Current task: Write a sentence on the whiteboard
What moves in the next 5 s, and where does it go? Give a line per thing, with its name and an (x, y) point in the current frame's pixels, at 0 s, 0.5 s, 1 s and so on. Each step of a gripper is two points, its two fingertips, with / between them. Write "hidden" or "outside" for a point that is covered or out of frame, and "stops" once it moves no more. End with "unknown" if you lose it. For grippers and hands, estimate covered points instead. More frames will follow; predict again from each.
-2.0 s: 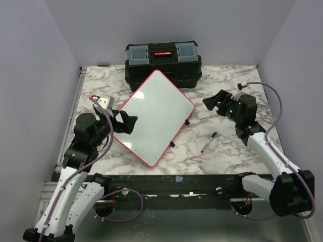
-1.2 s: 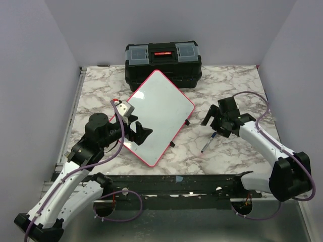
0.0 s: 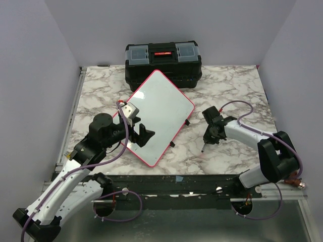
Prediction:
white marker pen: (206, 142) (194, 133) (186, 126) (182, 126) (179, 128) (176, 130) (175, 128) (176, 119) (175, 107) (175, 102) (175, 102)
blue marker cap: hidden (189, 118) (184, 114) (179, 113) (176, 116) (172, 119) (171, 117) (169, 109) (161, 100) (159, 95) (159, 95)
robot's left gripper: (141, 119)/(155, 132) (144, 121)/(157, 134) (156, 121)/(167, 128) (165, 112)/(174, 115) (169, 115)/(175, 116) (176, 115)/(177, 116) (174, 114)/(175, 114) (171, 103)/(172, 103) (160, 91)/(161, 92) (159, 88)/(160, 88) (158, 88)/(159, 88)
robot's right gripper: (206, 141)/(207, 142) (193, 134)/(194, 134) (185, 125)/(185, 125) (179, 128)/(179, 128) (176, 128)/(176, 128) (175, 129)/(175, 129) (171, 130)/(180, 122) (170, 118)/(178, 113) (174, 109)/(174, 102) (171, 105)/(168, 100) (169, 103)/(168, 99)

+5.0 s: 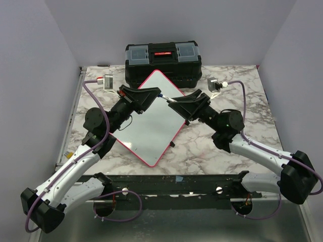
white marker pen: (175, 102) (175, 102) (174, 103) (174, 103) (172, 103) (170, 103) (168, 102) (167, 100) stops
blue marker cap: (159, 95) (158, 96) (158, 96) (157, 97) (155, 97) (153, 97) (152, 96) (151, 93) (151, 90) stops
robot's left gripper: (158, 88)/(159, 88) (159, 89)/(160, 90) (158, 90)/(159, 90) (156, 90)/(157, 91) (156, 90)/(157, 90) (153, 90)/(154, 90) (151, 89)/(152, 89) (151, 86)/(152, 86) (151, 83)/(152, 83) stops
robot's right gripper: (169, 103)/(168, 99) (167, 102)/(166, 99) (167, 101)/(167, 99) (167, 101)/(167, 100) (167, 101)/(167, 100) (165, 103)/(165, 101) (164, 104)/(164, 102) (164, 102)/(164, 100) (163, 100)/(162, 98) (162, 98)/(161, 96) (160, 97)/(160, 95)

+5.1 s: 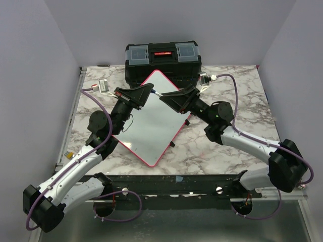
white marker pen: (166, 98) (165, 98) (164, 99) (163, 100) (160, 100) (159, 98) (160, 94) (161, 93) (161, 94) (161, 94) (167, 99)
blue marker cap: (152, 90) (150, 91) (149, 92) (147, 94) (144, 94) (143, 92) (143, 89) (144, 89) (145, 90) (145, 90) (150, 94)
robot's left gripper: (152, 84)/(153, 84) (152, 83)/(153, 83) (147, 87)/(148, 86) (145, 87)/(146, 87) (141, 88)/(141, 88) (140, 84)/(141, 84) (141, 82)/(141, 82) (142, 82)/(142, 82) (143, 84)/(143, 84) (143, 84)/(143, 84) (147, 86)/(147, 87)
robot's right gripper: (160, 97)/(160, 95) (159, 96)/(159, 95) (159, 96)/(158, 94) (158, 97)/(158, 94) (159, 97)/(158, 94) (157, 96)/(155, 93) (156, 94)/(154, 92) (155, 94)/(153, 92) (154, 93)/(154, 91) (154, 92)/(154, 92) (160, 95)/(160, 95)

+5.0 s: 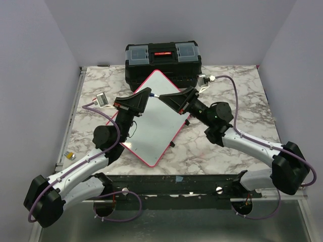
white marker pen: (167, 99) (177, 103) (197, 92) (208, 92) (209, 95) (209, 94) (212, 88) (212, 83) (200, 87) (191, 92) (188, 95)
blue marker cap: (150, 94) (146, 91) (170, 96) hidden hidden hidden (200, 140) stops
robot's left gripper: (147, 87)/(148, 87) (144, 84)/(144, 84) (169, 91)/(170, 90) (201, 116)/(202, 116) (203, 132)/(204, 133) (199, 129)/(208, 135) (198, 115)/(210, 124) (158, 95)/(172, 101) (115, 91)/(133, 88) (102, 90)/(118, 85) (118, 92)/(130, 88)
robot's right gripper: (160, 95)/(160, 95) (176, 101)/(176, 101) (196, 90)/(197, 90) (207, 90)/(208, 90) (208, 93)/(209, 93) (208, 93)/(209, 93) (212, 85)/(213, 85) (210, 79)/(212, 79) (198, 84)/(199, 84) (188, 90)/(189, 89) (185, 93)/(186, 93)

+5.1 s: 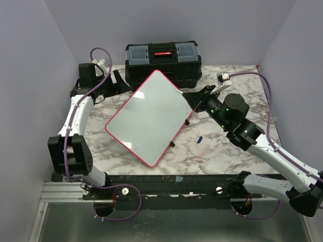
white marker pen: (187, 95) (184, 97) (177, 101) (161, 107) (139, 117) (129, 120) (127, 121) (126, 121) (127, 125) (131, 133) (131, 131)
robot's left gripper: (118, 91)/(130, 88) (127, 93)/(134, 91) (136, 98)/(140, 96) (141, 96)/(141, 95) stops
robot's right gripper: (184, 93)/(185, 93) (182, 95)/(183, 95) (175, 100)/(176, 100) (163, 102)/(164, 102) (136, 115)/(137, 115) (126, 120)/(127, 120) (122, 121)/(123, 120) (122, 121)/(123, 120) (124, 124)/(125, 124) (128, 132)/(129, 131) (128, 130)/(129, 129)

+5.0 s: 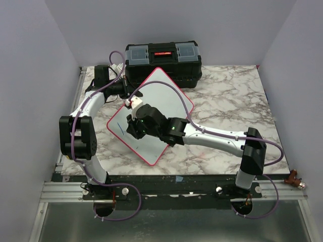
white marker pen: (131, 131) (128, 128) (131, 126) (131, 125) (129, 122) (129, 121) (131, 123) (135, 128) (139, 127) (136, 119) (135, 118)
robot's right gripper: (128, 130)/(129, 129) (125, 128)/(126, 127) (128, 125)/(129, 124) (128, 123)/(130, 122) (126, 119)/(127, 118) (125, 118)/(126, 117) (127, 121)/(129, 121) (133, 127)/(134, 127) (137, 124)/(138, 124) (133, 116)/(135, 115) (132, 116)/(133, 115)

